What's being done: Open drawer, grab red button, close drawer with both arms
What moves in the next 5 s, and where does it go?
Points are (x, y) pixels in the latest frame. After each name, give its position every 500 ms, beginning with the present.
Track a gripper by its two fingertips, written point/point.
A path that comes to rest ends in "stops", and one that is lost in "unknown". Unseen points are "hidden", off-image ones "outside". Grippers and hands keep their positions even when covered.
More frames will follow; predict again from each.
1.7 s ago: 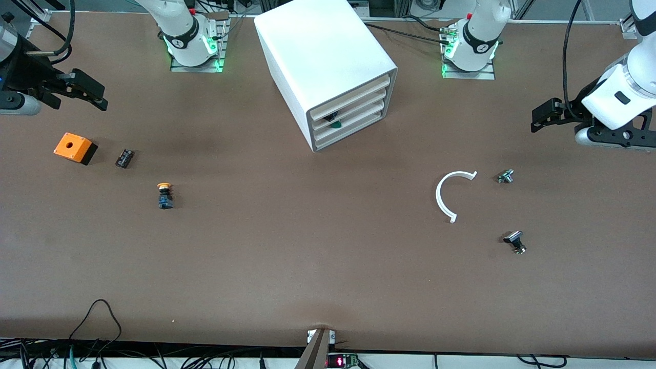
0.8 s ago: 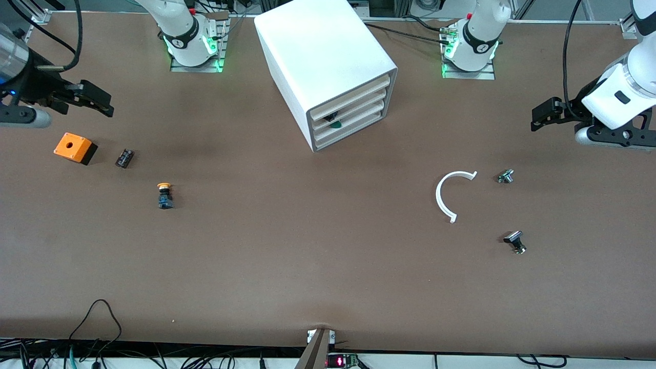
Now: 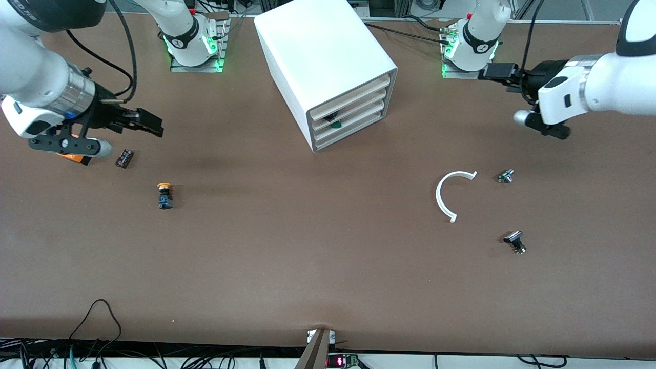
white drawer: (337, 89) (337, 89) (337, 89) (337, 89) (337, 89) (337, 89) (338, 90) (348, 105) (362, 125) stops
red push button: (334, 112) (334, 112) (334, 112) (334, 112) (334, 112) (334, 112) (335, 113) (345, 127) (359, 148) stops
robot's left gripper: (480, 75)/(507, 87) (451, 85)/(463, 103) (407, 127)/(412, 140) (385, 117)/(387, 129) (370, 107)/(373, 117) (362, 100)/(364, 107) (360, 98)/(360, 102) (369, 114)/(369, 116) (385, 138)/(385, 141) (397, 146)/(401, 162) (433, 155)/(452, 171)
robot's right gripper: (123, 130)/(160, 133) (156, 135)/(191, 141) (198, 135)/(232, 144) (224, 131)/(257, 142) (243, 122)/(275, 133) (249, 119)/(280, 132) (256, 118)/(288, 131) (273, 126)/(305, 138) (292, 134)/(324, 145) (317, 144)/(347, 156) (334, 148)/(361, 162)

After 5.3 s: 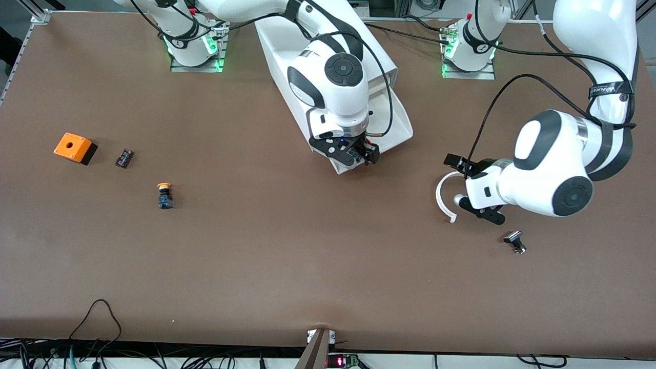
white drawer: (361, 126) (361, 126) (361, 126) (361, 126) (361, 126) (361, 126) (361, 126) (355, 117) (344, 100) (338, 91) (337, 89)
red push button: (359, 149) (359, 149) (359, 149) (349, 152) (305, 169) (262, 185) (225, 202) (204, 207) (200, 203) stops
robot's left gripper: (446, 161)/(472, 174) (450, 174)/(480, 186) (450, 190)/(479, 200) (451, 191)/(480, 199) (443, 195)/(473, 192) (424, 202)/(449, 193) (395, 167)/(418, 157) (377, 147)/(400, 136) (362, 131)/(384, 119) (355, 122)/(379, 111) (350, 116)/(374, 106)
robot's right gripper: (341, 148)/(366, 162) (344, 147)/(369, 160) (348, 150)/(364, 159) (352, 151)/(363, 156) (332, 155)/(345, 161) (252, 185)/(267, 188) (208, 209)/(222, 209) (195, 214)/(207, 212) (190, 206)/(202, 205) (180, 209)/(200, 207) (146, 210)/(177, 208)

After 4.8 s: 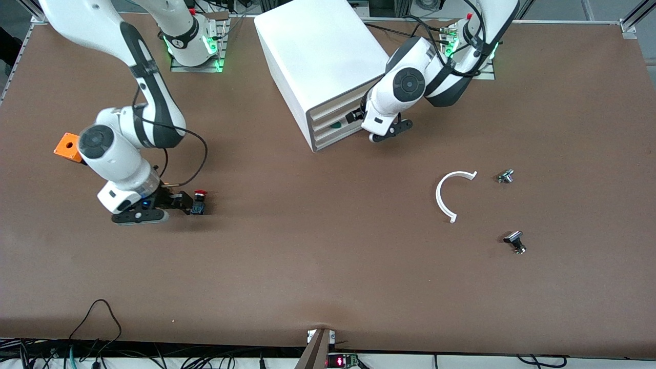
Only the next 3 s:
robot's left gripper: (352, 118)/(376, 108) (350, 118)/(375, 109) (377, 135)/(406, 128) (437, 154)/(474, 157) (502, 159)/(542, 170) (529, 141)/(569, 147) (528, 134)/(568, 140)
robot's right gripper: (157, 214)/(187, 212) (135, 200)/(168, 198) (101, 170)/(139, 169) (85, 146)/(124, 145) (80, 123)/(120, 126) (73, 121)/(114, 124) (73, 120)/(113, 123)

